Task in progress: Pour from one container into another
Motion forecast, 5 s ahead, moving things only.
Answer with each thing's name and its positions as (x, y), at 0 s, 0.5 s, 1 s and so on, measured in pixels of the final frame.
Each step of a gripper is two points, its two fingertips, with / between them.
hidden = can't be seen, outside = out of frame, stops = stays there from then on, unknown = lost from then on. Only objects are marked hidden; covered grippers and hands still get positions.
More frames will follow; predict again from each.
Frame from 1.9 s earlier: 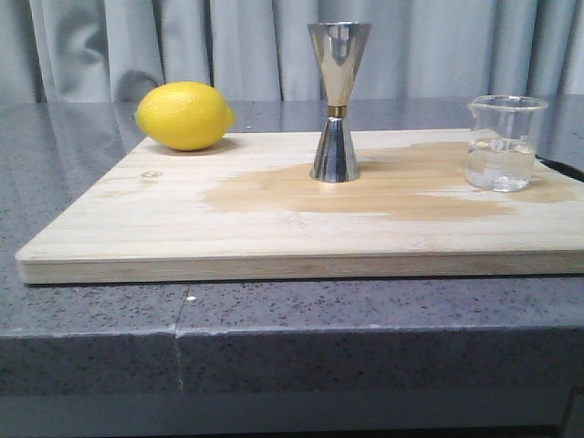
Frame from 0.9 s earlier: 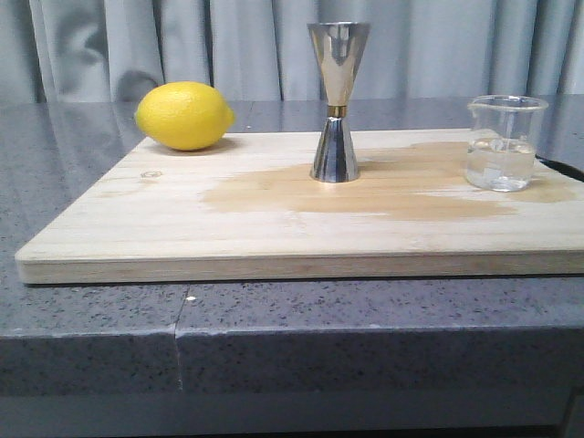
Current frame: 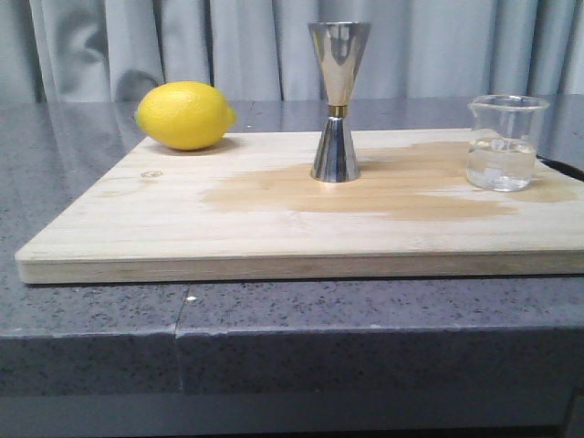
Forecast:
robot's left gripper: outside outside outside outside outside outside (120, 10)/outside (263, 86)/(291, 78) (348, 101)/(380, 98) (360, 104)/(377, 103) (362, 104)/(374, 103)

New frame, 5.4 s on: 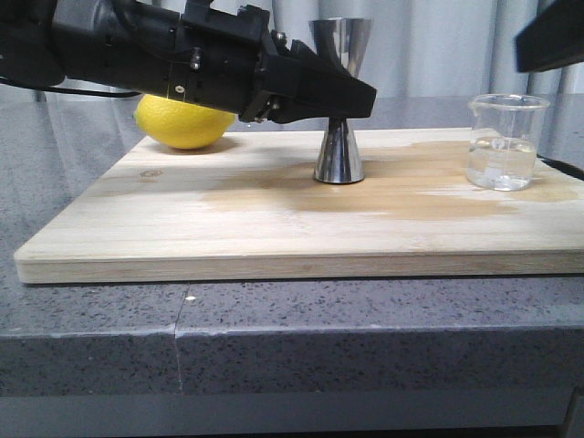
steel double-cone jigger: (339, 100) (339, 100) (339, 100) (339, 100) (339, 100) (339, 100) (339, 100) (339, 100) (348, 78) (350, 72) (350, 72)
small glass beaker: (504, 142) (504, 142) (504, 142) (504, 142) (499, 140) (482, 31) hidden hidden hidden hidden hidden
robot's left gripper: (362, 104)/(374, 103) (363, 104)/(374, 103) (363, 104)/(374, 103) (363, 104)/(374, 103) (363, 104)/(374, 103) (363, 104)/(374, 103) (363, 104)/(374, 103) (363, 104)/(374, 103) (370, 86)/(381, 85) (374, 76)/(385, 75) (374, 76)/(385, 75)
robot's right gripper: (531, 50)/outside (472, 122)/(558, 115) (446, 133)/(528, 125) (448, 142)/(524, 134) (464, 143)/(509, 138) (451, 19)/(497, 15) outside outside outside outside outside

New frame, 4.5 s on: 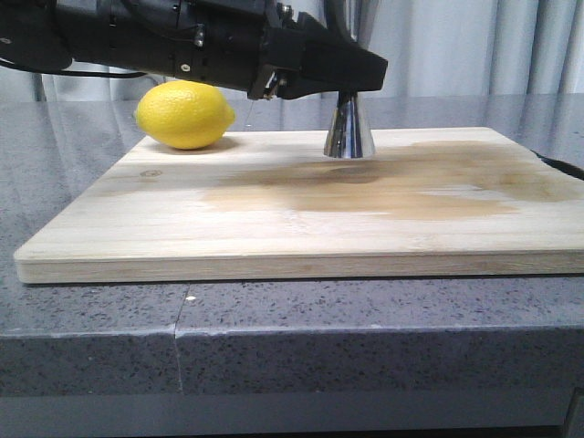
small glass beaker: hidden hidden hidden hidden hidden hidden hidden hidden hidden (537, 67) (518, 95)
robot's right gripper: outside outside outside outside outside outside outside outside outside (507, 53)/(554, 51) (490, 103)/(539, 105)

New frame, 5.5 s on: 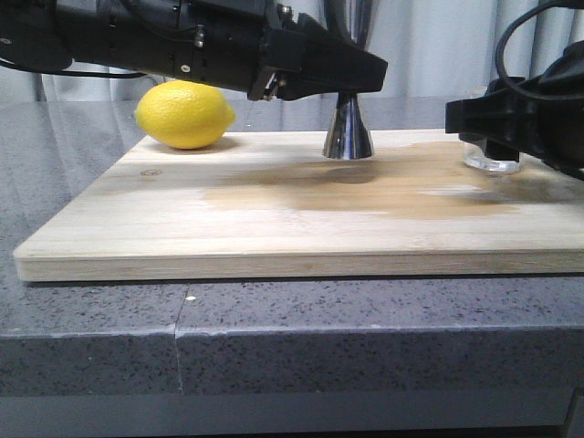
steel double-cone jigger: (349, 73) (343, 75) (337, 76) (333, 82) (329, 91) (326, 100) stops
robot's left gripper: (374, 77)/(385, 75) (374, 77)/(385, 75) (364, 79)/(375, 81) (351, 83)/(361, 85) (349, 98)/(359, 100) (349, 101)/(359, 103) (319, 102)/(340, 110) (143, 15)/(162, 20) outside stops
robot's right gripper: (463, 132)/(510, 129) (449, 134)/(519, 130) (470, 50)/(549, 49) (485, 10)/(567, 7) (485, 9)/(567, 6) (476, 40)/(557, 31) outside outside outside stops

